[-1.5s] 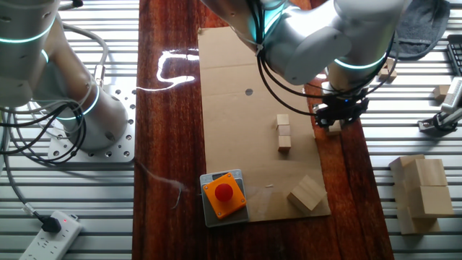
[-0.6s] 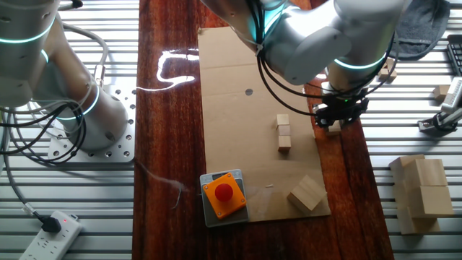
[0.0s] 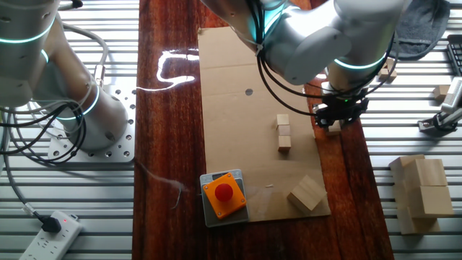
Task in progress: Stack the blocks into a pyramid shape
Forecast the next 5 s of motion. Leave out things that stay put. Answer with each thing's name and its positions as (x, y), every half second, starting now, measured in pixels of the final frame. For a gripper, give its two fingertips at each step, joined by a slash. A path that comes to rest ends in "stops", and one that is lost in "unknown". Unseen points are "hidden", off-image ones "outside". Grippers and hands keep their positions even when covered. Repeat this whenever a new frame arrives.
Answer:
small wooden cube: (334, 128) (334, 127) (334, 127) (333, 126) (332, 126) (328, 127) (321, 130) (315, 132) (312, 133) (305, 131) (299, 130)
gripper: (327, 128)/(339, 126) (326, 129)/(339, 128) (324, 126)/(337, 126) (324, 127)/(337, 126) (325, 127)/(338, 127) (324, 127)/(338, 127) (312, 130)/(323, 130) (309, 132)/(320, 133) (305, 133)/(316, 134) (298, 130)/(309, 132) (291, 130)/(302, 131)

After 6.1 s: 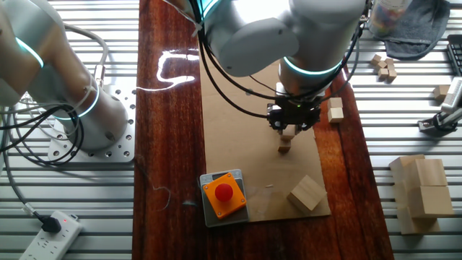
gripper: (283, 131)/(294, 132) (282, 131)/(293, 131) (281, 131)/(291, 131) (281, 131)/(292, 131) (281, 131)/(292, 132) (281, 132)/(292, 132) (280, 133)/(295, 133) (276, 132)/(299, 131) (274, 125)/(298, 125) (276, 113)/(307, 114) (299, 111)/(323, 112)

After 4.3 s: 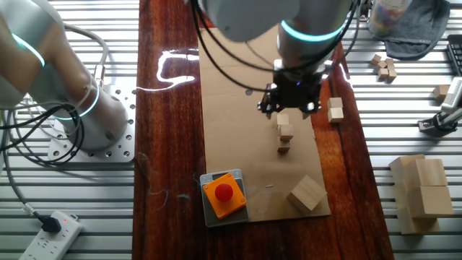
gripper: (273, 118)/(300, 118) (292, 111)/(318, 112) (309, 112)/(332, 113) (316, 110)/(338, 111) (318, 110)/(339, 111) (318, 112)/(340, 112) (321, 113)/(343, 112) (321, 114)/(343, 114) (321, 115)/(342, 115) (326, 116)/(337, 115) (327, 115)/(336, 115)

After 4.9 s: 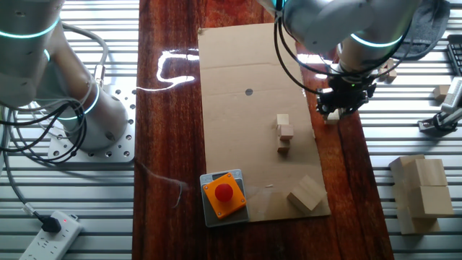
small pale wooden cube: (332, 116) (331, 111) (316, 113) (299, 113) (293, 115) (288, 117) (286, 118) stops
gripper: (327, 117)/(337, 117) (325, 111)/(335, 111) (310, 115)/(321, 114) (293, 114)/(304, 113) (286, 117)/(296, 117) (280, 120)/(290, 119) stops

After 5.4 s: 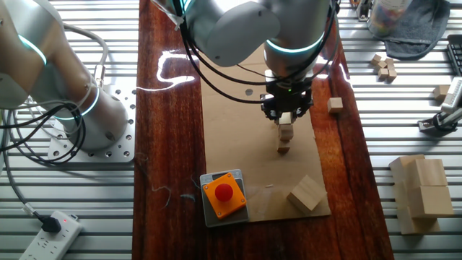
gripper: (280, 121)/(290, 120) (280, 121)/(290, 120) (280, 121)/(290, 121) (278, 124)/(294, 123) (274, 124)/(297, 122) (272, 123)/(295, 121) (269, 122)/(291, 120) (268, 118)/(291, 116) (288, 109)/(312, 107) (314, 104)/(337, 103) (320, 93)/(343, 92)

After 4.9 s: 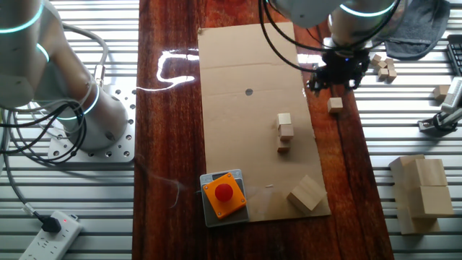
small wooden cube: (335, 105) (335, 105) (335, 105) (335, 105) (334, 105) (333, 105) (334, 108) (330, 109) (317, 114) (300, 116) (292, 117)
gripper: (318, 94)/(341, 94) (322, 97)/(344, 97) (322, 100)/(344, 100) (322, 102)/(344, 101) (322, 104)/(343, 102) (327, 104)/(338, 103) (328, 108)/(339, 107) (326, 108)/(337, 107) (312, 113)/(323, 113) (293, 114)/(304, 113) (284, 118)/(296, 117)

